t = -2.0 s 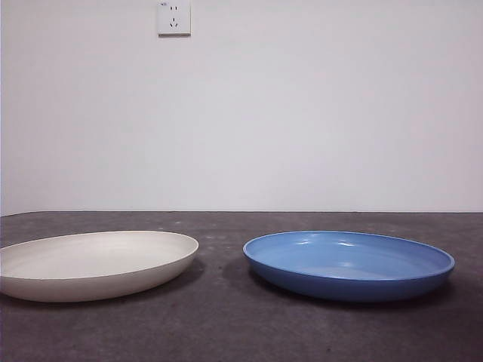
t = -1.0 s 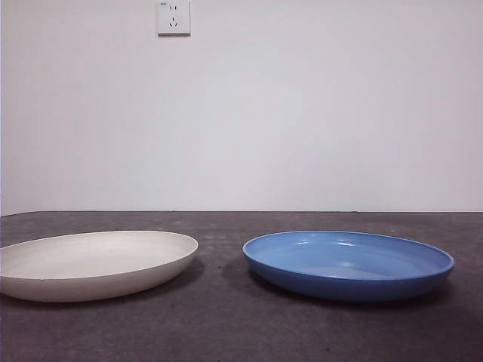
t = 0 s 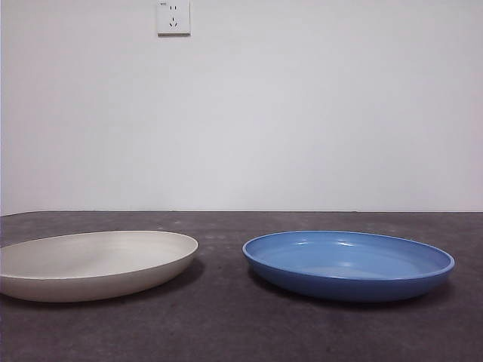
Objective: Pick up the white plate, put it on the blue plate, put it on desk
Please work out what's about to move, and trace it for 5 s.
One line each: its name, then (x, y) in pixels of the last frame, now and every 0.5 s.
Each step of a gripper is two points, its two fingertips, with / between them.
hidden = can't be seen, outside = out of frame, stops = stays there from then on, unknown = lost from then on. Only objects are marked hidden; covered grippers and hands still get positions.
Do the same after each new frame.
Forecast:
white plate: (92, 266) (92, 266) (92, 266) (92, 266) (92, 266) (92, 266) (92, 266) (92, 266) (92, 266) (95, 266) (106, 244)
left gripper: outside outside outside outside (44, 60)/(0, 102) (56, 141)/(0, 182) (67, 191)/(0, 231) (75, 219)/(0, 256) (46, 255)/(0, 276) (15, 270)/(3, 275) (31, 232)/(15, 236)

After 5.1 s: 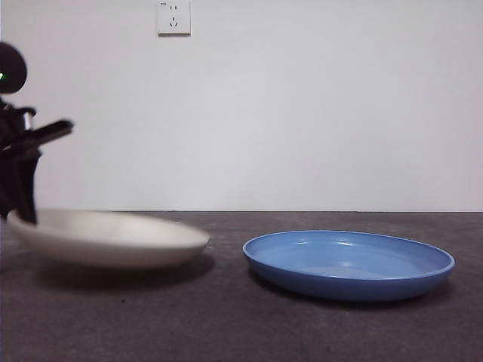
white plate: (108, 239) (182, 158) (276, 168) (348, 218) (350, 244) (333, 250) stops
left gripper: (34, 224)/(17, 228) (107, 141)/(93, 147) (197, 156)/(188, 166) (257, 200)/(248, 210) (260, 223)/(251, 234) (295, 210)/(236, 227) (304, 139)/(240, 176) (295, 87)/(226, 130) outside outside outside

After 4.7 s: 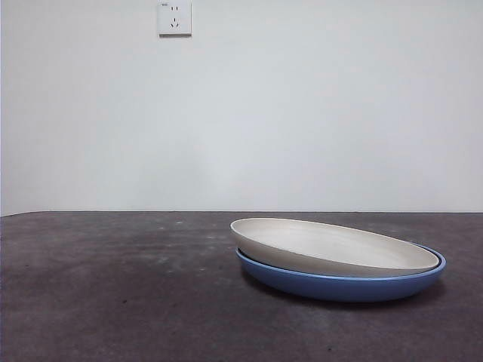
white plate: (333, 250) (333, 250) (333, 250) (333, 250) (333, 250) (333, 250) (333, 250) (333, 250) (332, 248) (324, 234) (280, 202)
blue plate: (340, 267) (340, 267) (340, 267) (340, 267) (340, 267) (340, 267) (340, 267) (340, 267) (338, 265) (329, 251) (284, 220)
right gripper: outside outside (456, 41)/(481, 65) (411, 153)/(481, 174) (387, 209)/(467, 230) (378, 234)/(456, 259) (379, 246)/(449, 272) (404, 255)/(424, 260) (408, 248)/(423, 251) (404, 234)/(416, 236) (366, 211)/(377, 213)

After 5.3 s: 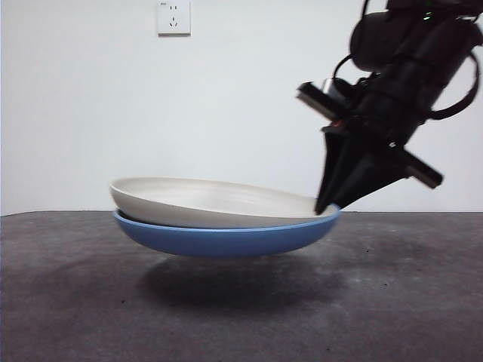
white plate: (223, 207) (221, 235) (232, 255) stops
blue plate: (226, 226) (226, 254) (238, 273) stops
right gripper: (318, 214)/(330, 216) (316, 237)/(328, 239) (321, 247)/(342, 252) (296, 190)/(370, 224) (332, 58)/(416, 101) outside outside outside outside outside outside

